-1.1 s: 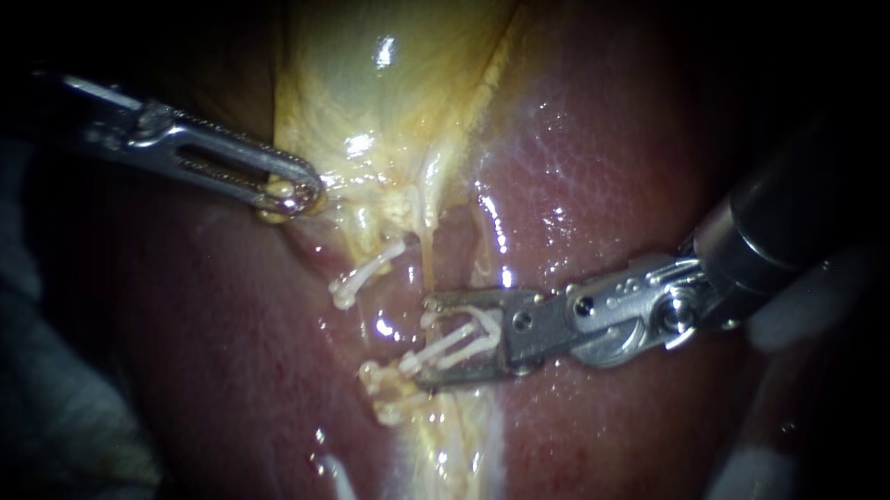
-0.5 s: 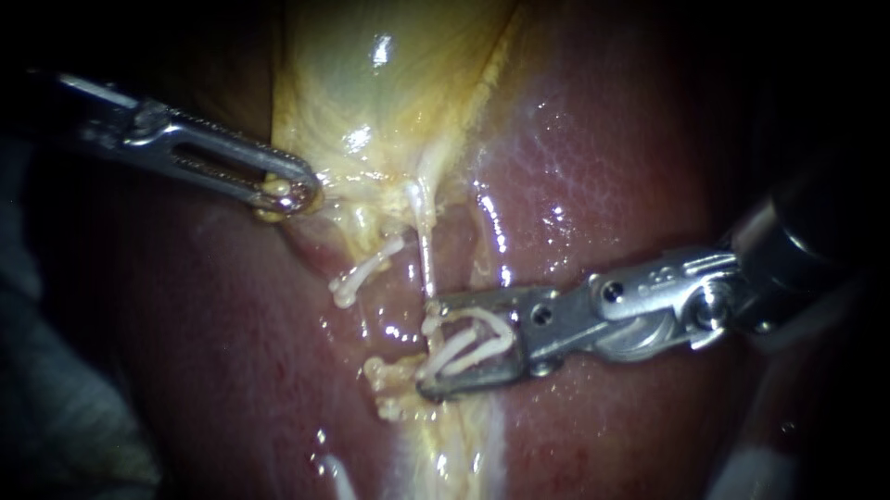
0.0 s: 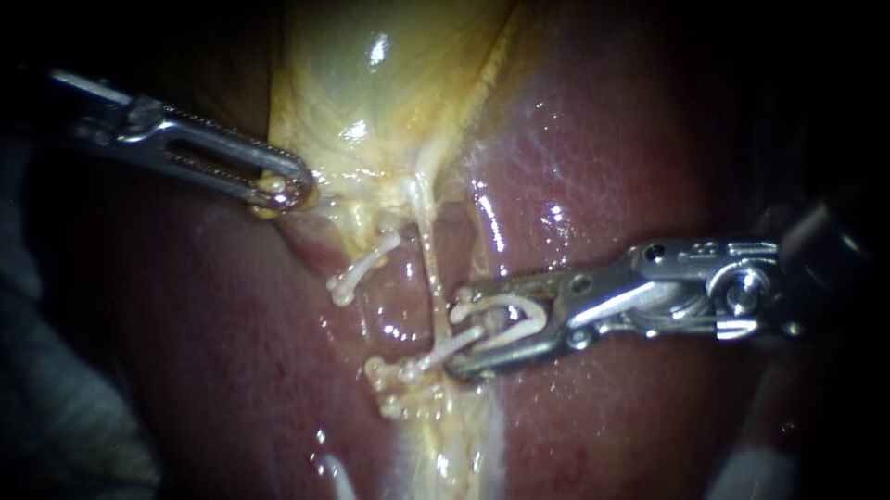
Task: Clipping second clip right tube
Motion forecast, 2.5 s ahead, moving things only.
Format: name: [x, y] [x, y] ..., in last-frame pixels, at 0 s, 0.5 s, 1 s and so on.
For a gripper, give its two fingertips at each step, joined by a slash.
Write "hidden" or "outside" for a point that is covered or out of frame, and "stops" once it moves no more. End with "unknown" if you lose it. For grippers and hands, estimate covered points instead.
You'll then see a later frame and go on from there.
white surgical clip: [496, 325] [492, 311] [461, 309] [438, 330] [424, 343] [416, 346]
right gripper: [458, 294]/[449, 369] [455, 284]/[445, 349] [426, 286]/[409, 341] [400, 306]/[387, 364] [383, 327]/[375, 377] [370, 343]/[370, 367]

